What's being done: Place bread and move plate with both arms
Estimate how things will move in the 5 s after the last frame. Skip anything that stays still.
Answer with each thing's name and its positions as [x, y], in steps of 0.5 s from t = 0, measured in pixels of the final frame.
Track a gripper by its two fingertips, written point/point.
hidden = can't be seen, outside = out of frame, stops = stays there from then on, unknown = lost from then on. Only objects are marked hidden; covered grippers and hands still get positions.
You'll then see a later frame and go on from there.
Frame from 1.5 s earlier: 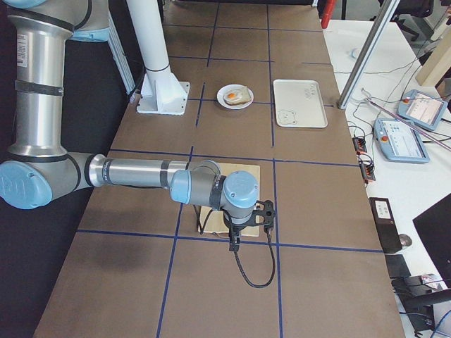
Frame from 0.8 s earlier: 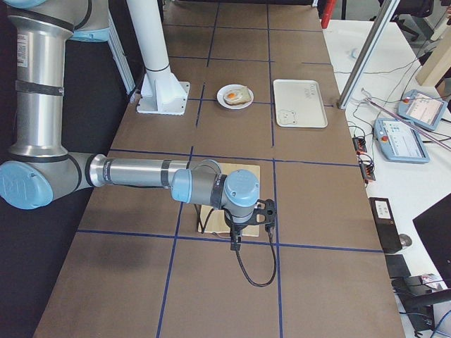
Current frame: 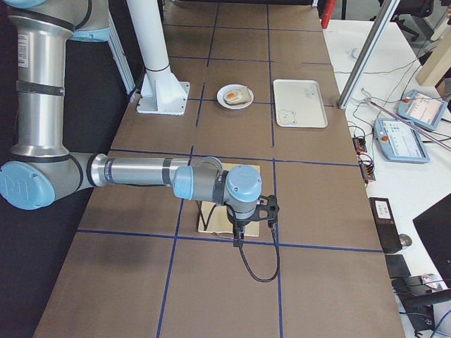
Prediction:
robot's right gripper: [239, 214]/[238, 240] [249, 208]/[249, 234] [252, 194]/[250, 218] [244, 180]/[242, 202] [241, 181]/[238, 202] [237, 189]/[234, 208] [238, 192]/[236, 211] [236, 193]/[234, 211] [237, 194]/[235, 211] [237, 194]/[235, 208] [237, 199]/[236, 201]

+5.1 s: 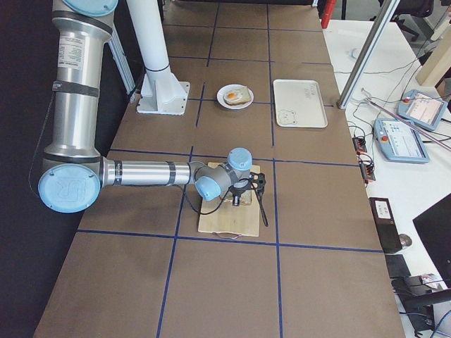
plain bread slice: [237, 194] [247, 175] [256, 155] [253, 137] [247, 118] [240, 99] [239, 93] stops
robot's left gripper: outside outside outside outside outside outside outside outside outside outside outside/[259, 3]
robot's right gripper: [237, 199]/[236, 201] [237, 191]/[237, 193] [248, 162]/[248, 164] [264, 118]/[263, 120] [254, 89]/[254, 91] [242, 82]/[242, 83] [240, 89]/[240, 90] [240, 95]/[240, 97] [239, 91]/[238, 98] [246, 83]/[243, 99] [268, 88]/[265, 105]

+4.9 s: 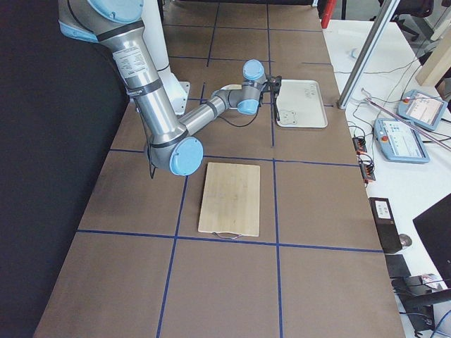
robot's left gripper: outside/[258, 0] [262, 12]/[262, 14] [262, 29]/[265, 29] [257, 52]/[261, 50] [245, 69]/[247, 68] [237, 80]/[239, 79] [235, 83]/[237, 82] stops
robot's right gripper: [264, 86]/[261, 103] [283, 103]/[284, 119] [287, 121]/[293, 136] [287, 129]/[293, 146] [286, 133]/[292, 150] stops

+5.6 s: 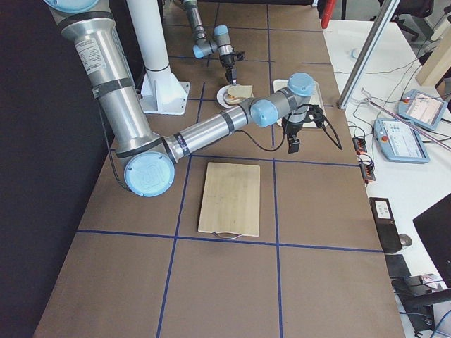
plain bread slice: [240, 92] [240, 93] [241, 93] [250, 90] [266, 82] [290, 79] [301, 83] [306, 90] stops
white round plate: [235, 97] [235, 98] [235, 97] [243, 93] [259, 85] [284, 85] [296, 90] [301, 97] stops
bread slice with fried egg: [237, 96] [237, 97] [238, 98] [246, 94] [262, 87] [286, 85] hidden hidden hidden [302, 98] [302, 98]
robot's left gripper: [233, 88]/[235, 87] [233, 89]/[234, 88] [233, 88]/[233, 88] [233, 83]/[233, 83] [249, 75]/[249, 75] [275, 76]/[275, 76] [286, 82]/[287, 82] [289, 89]/[290, 88] [286, 89]/[292, 87] [276, 68]/[284, 71] [271, 41]/[275, 48]
robot's right gripper: [285, 134]/[291, 152] [285, 135]/[290, 153] [285, 135]/[290, 152] [285, 134]/[290, 152] [286, 140]/[291, 158] [283, 157]/[289, 176] [277, 166]/[282, 186] [278, 160]/[285, 180] [274, 162]/[281, 183] [271, 168]/[277, 189] [257, 190]/[261, 212]

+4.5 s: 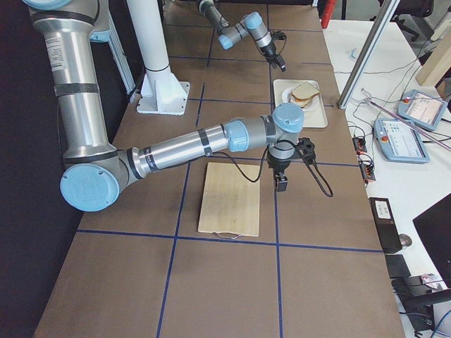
robot's left gripper: [276, 68]/[284, 71] [271, 42]/[275, 48] [274, 12]/[275, 20] outside outside outside stops
robot's right gripper: [271, 168]/[277, 189] [257, 190]/[261, 212] [249, 207]/[250, 231] [245, 205]/[244, 230] [245, 203]/[244, 228] [245, 203]/[244, 228] [243, 206]/[242, 231] [241, 212]/[239, 237] [241, 219]/[238, 244] stops

